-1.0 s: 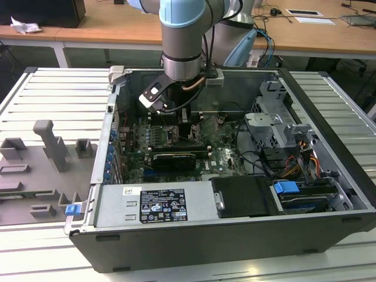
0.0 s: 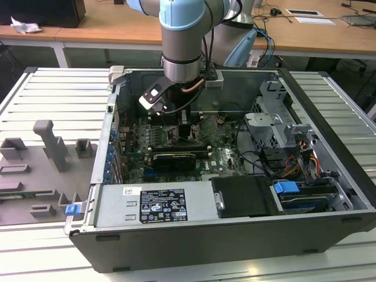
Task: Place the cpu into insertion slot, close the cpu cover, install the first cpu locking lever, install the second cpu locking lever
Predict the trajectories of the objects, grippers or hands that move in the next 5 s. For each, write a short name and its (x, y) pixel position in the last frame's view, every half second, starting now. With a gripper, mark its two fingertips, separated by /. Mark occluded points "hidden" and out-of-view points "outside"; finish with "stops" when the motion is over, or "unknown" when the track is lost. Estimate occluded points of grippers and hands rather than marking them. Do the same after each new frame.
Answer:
gripper: (183, 143)/(182, 131) (183, 143)/(182, 131) (184, 142)/(182, 128) (183, 138)/(183, 131) (183, 134)/(183, 134) (183, 134)/(183, 133) (186, 133)/(186, 133) (186, 132)/(186, 132) (187, 130)/(187, 130) (187, 130)/(187, 130) (192, 129)/(192, 129)

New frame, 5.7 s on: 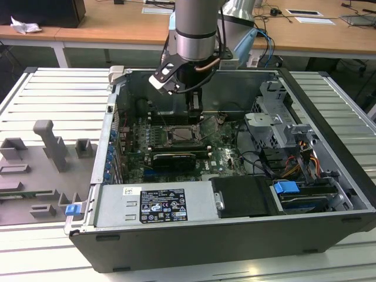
gripper: (192, 125)/(192, 125) (192, 124)/(192, 124) (193, 123)/(193, 123) (197, 123)/(197, 122) (208, 122)/(208, 122) (214, 122)/(214, 122) (218, 122)/(218, 122) (223, 121)/(223, 121) (224, 122)/(224, 122) (223, 124)/(223, 124) (221, 124)/(221, 123)

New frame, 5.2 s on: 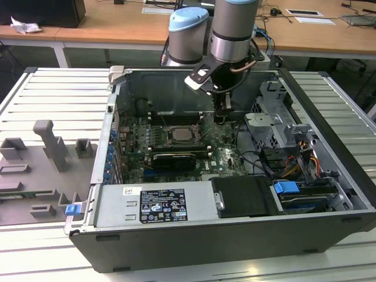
metal cpu cover frame: (204, 126) (197, 125) (194, 125) (190, 126) (186, 131) (183, 135) stops
metal cpu locking lever: (162, 118) (162, 118) (162, 118) (162, 118) (172, 120) (179, 121) stops
gripper: (219, 123)/(218, 123) (208, 124)/(208, 124) (203, 124)/(203, 124) (199, 124)/(199, 124) (196, 125)/(196, 124) (195, 126)/(195, 126) (194, 128)/(194, 128) (189, 128)/(189, 128) (186, 128)/(186, 128) stops

